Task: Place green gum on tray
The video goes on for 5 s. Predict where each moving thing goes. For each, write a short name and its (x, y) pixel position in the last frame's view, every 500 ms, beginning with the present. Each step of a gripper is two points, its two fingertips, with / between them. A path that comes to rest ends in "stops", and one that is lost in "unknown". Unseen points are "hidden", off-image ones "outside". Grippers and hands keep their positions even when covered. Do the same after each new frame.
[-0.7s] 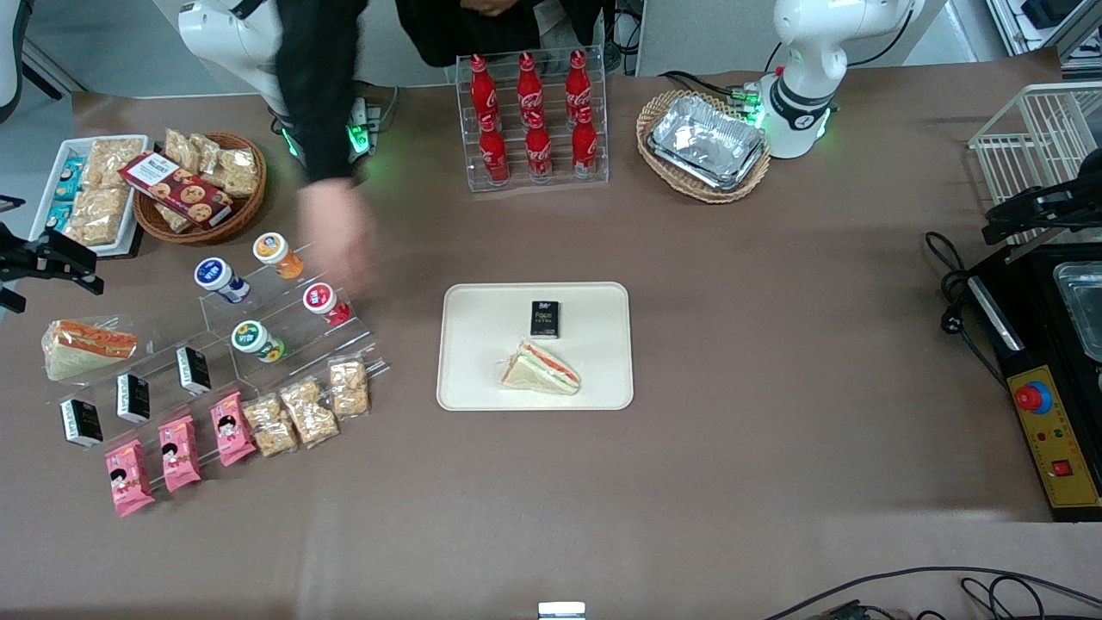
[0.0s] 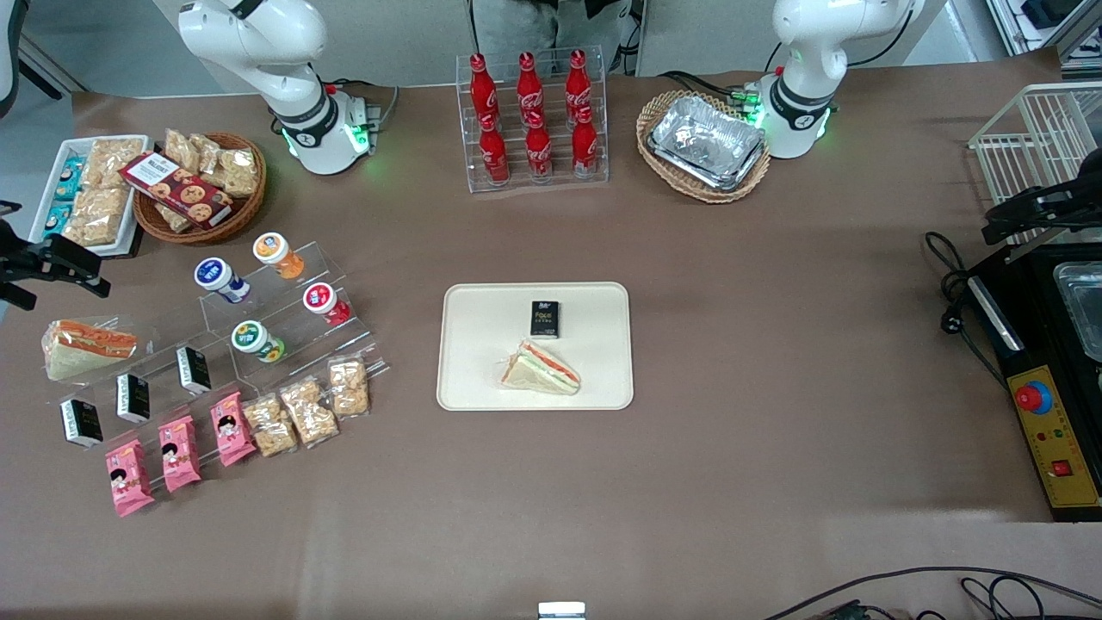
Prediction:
green gum bottle: (257, 341) (257, 341) (257, 341) (257, 341) (257, 341) (257, 341) (226, 322) (176, 290) (339, 245) (430, 305) (451, 312)
gripper: (42, 304)/(109, 292) (142, 247)/(203, 239) (162, 255)/(218, 249) (197, 329)/(246, 322) (221, 342)/(268, 335) (230, 348)/(273, 342) (234, 352)/(263, 348) (150, 290)/(187, 284) (314, 238)/(352, 237) (412, 299)/(443, 300) (430, 313)/(459, 316)

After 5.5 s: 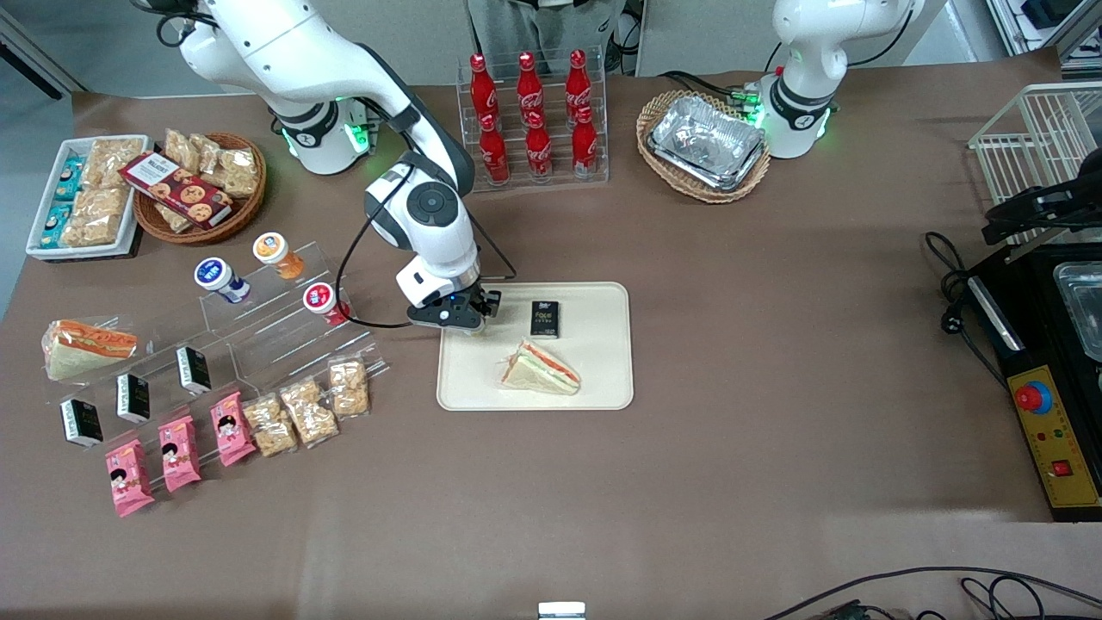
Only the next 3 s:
gripper: (458, 317)/(486, 320) (463, 319)/(489, 323) (462, 320)/(491, 325) (433, 328)/(478, 336) (308, 310)/(362, 315) (134, 304)/(194, 307) unknown

